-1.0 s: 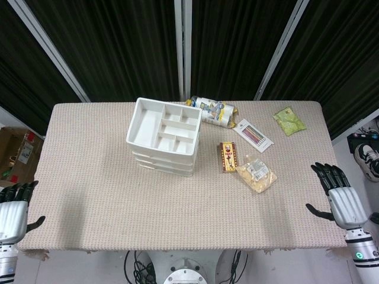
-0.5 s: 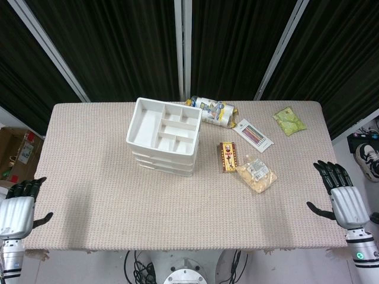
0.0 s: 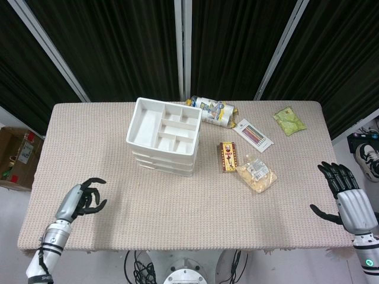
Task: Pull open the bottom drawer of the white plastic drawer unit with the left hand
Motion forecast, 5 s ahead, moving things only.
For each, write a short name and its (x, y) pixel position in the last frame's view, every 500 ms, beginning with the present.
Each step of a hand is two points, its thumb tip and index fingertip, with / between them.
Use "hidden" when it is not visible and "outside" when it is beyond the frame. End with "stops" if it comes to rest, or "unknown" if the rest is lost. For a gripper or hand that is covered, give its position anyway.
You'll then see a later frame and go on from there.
clear plastic drawer: (168, 156) (168, 156) (168, 156) (169, 155) (170, 155) (170, 157) (171, 161) (171, 162) (171, 160) (171, 160) (170, 166)
left robot hand: (106, 200)/(106, 182) (155, 195)/(153, 177) (173, 186)/(169, 173) (178, 179)/(174, 169) (178, 178)/(176, 170) (177, 178)/(177, 172) (176, 183)/(177, 177) (171, 193)/(170, 176) (168, 197)/(168, 172) (167, 195)/(170, 171) (165, 198)/(171, 178)
right robot hand: (310, 205)/(318, 166) (310, 207)/(317, 167) (313, 208)/(321, 169) (315, 209)/(324, 169) (315, 209)/(323, 169) (315, 209)/(324, 170) (315, 209)/(324, 170) (315, 209)/(323, 170) (315, 210)/(324, 170) stops

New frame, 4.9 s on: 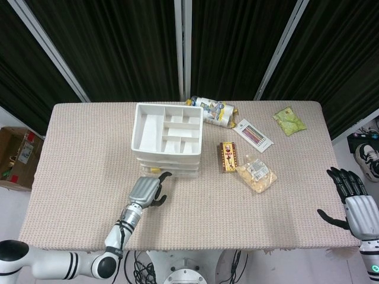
clear plastic drawer: (171, 163) (170, 178) (169, 183) stops
pink binder clip: hidden (172, 175) (171, 179) (171, 179) (171, 180) (171, 181) (172, 183) (170, 185) (171, 184) (178, 203) (192, 210)
yellow block: (155, 169) (153, 186) (151, 190) (151, 190) hidden hidden hidden hidden hidden (150, 190) (150, 190)
left robot hand: (166, 196)/(172, 175) (164, 209)/(171, 193) (160, 220)/(168, 205) (162, 199)/(169, 182) (166, 193)/(172, 177) (168, 189)/(174, 175) (169, 190)/(176, 177) (170, 188)/(175, 179) (171, 187)/(175, 179) (177, 205)/(186, 194) (175, 220)/(193, 202)
right robot hand: (317, 210)/(327, 170) (317, 211)/(326, 171) (318, 211)/(327, 171) (317, 211)/(327, 171) (321, 213)/(331, 173) (323, 214)/(334, 174) (323, 214)/(334, 174) (324, 214)/(335, 174) (324, 213)/(335, 173) (321, 214)/(331, 174) (321, 215)/(330, 175)

